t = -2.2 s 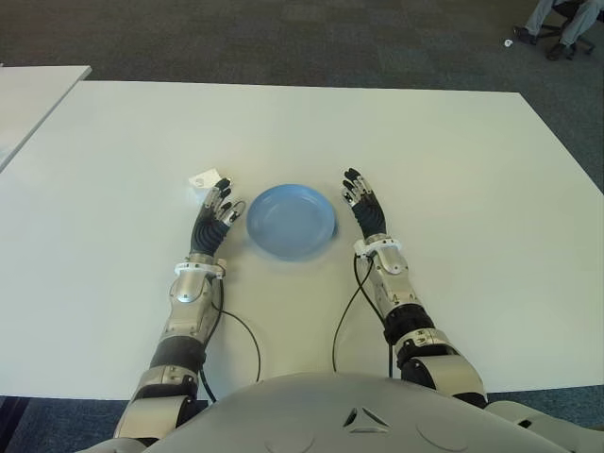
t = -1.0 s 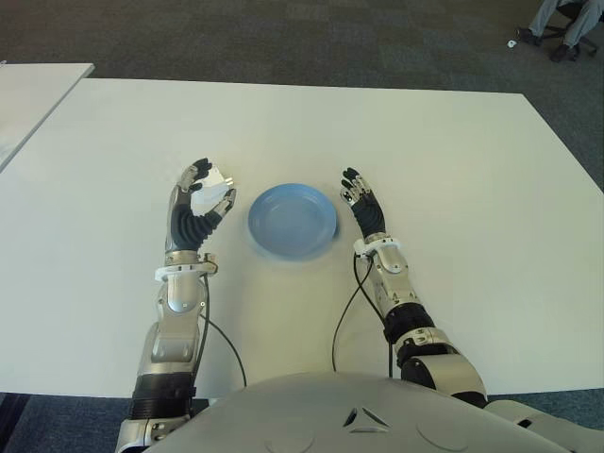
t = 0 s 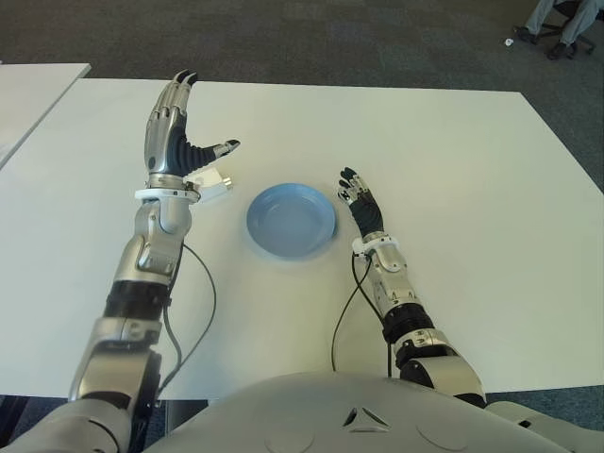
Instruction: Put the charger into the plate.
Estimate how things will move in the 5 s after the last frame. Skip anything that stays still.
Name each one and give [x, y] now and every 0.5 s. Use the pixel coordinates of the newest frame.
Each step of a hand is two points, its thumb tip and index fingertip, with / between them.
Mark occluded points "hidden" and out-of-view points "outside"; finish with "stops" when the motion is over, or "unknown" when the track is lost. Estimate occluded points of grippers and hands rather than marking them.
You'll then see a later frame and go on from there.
left robot hand: [239, 143]/[196, 75] [230, 164]/[203, 104] [222, 186]/[210, 134] [215, 204]/[214, 159] [214, 205]/[205, 165] [212, 205]/[196, 173] [215, 195]/[193, 170] [216, 186]/[192, 165] [217, 187]/[193, 166] [220, 192]/[196, 168] [221, 197]/[198, 170]

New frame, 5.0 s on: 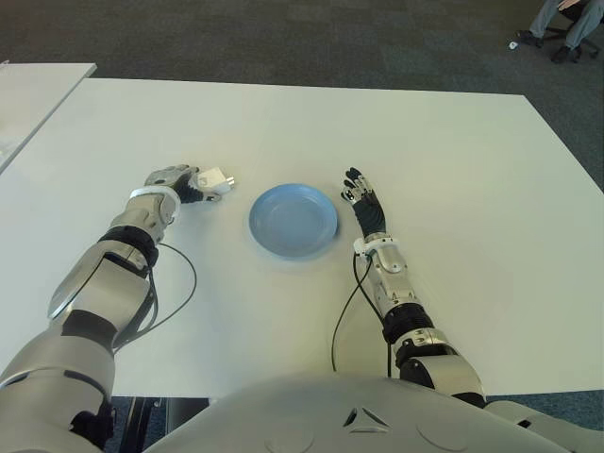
white charger: [211, 184] [211, 184] [211, 184] [213, 185] [215, 186] [219, 186] [223, 184] [227, 182] [247, 160] [257, 140] [264, 149]
left robot hand: [221, 197]/[198, 170] [221, 198]/[199, 170] [222, 198]/[200, 171] [222, 200]/[202, 172] [223, 201]/[204, 174] [225, 201]/[208, 172] [228, 199]/[213, 169] [231, 197]/[218, 165] [250, 180]/[237, 144] [261, 163]/[244, 122] [267, 172]/[252, 131]

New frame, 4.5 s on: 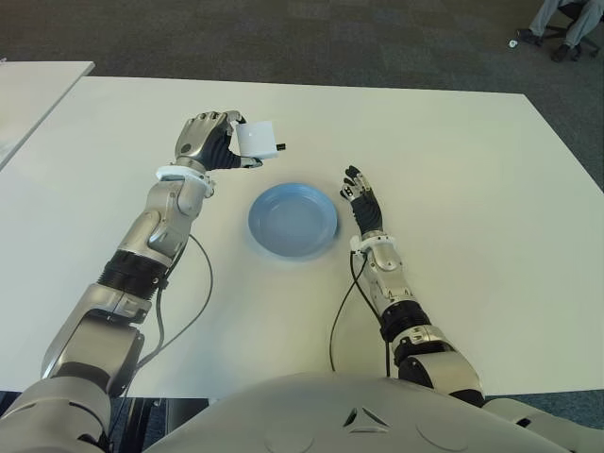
white charger: [257, 140] [264, 149] [271, 158] [277, 167] [279, 194] [271, 214] [270, 219] stops
left robot hand: [261, 163]/[244, 122] [267, 172]/[252, 131] [273, 180]/[259, 139] [278, 189]/[266, 148] [286, 201]/[271, 171] [292, 206]/[279, 176] [292, 206]/[285, 162] [289, 199]/[284, 146] [288, 177]/[272, 110] [232, 141]/[195, 83] [221, 161]/[187, 118]

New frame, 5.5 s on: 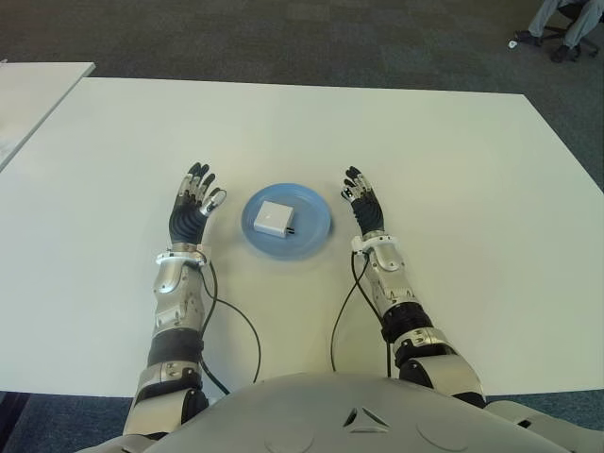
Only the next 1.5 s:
left robot hand: [226, 193]/[199, 164] [239, 204]/[217, 177] [243, 205]/[223, 179] [247, 207]/[229, 181]

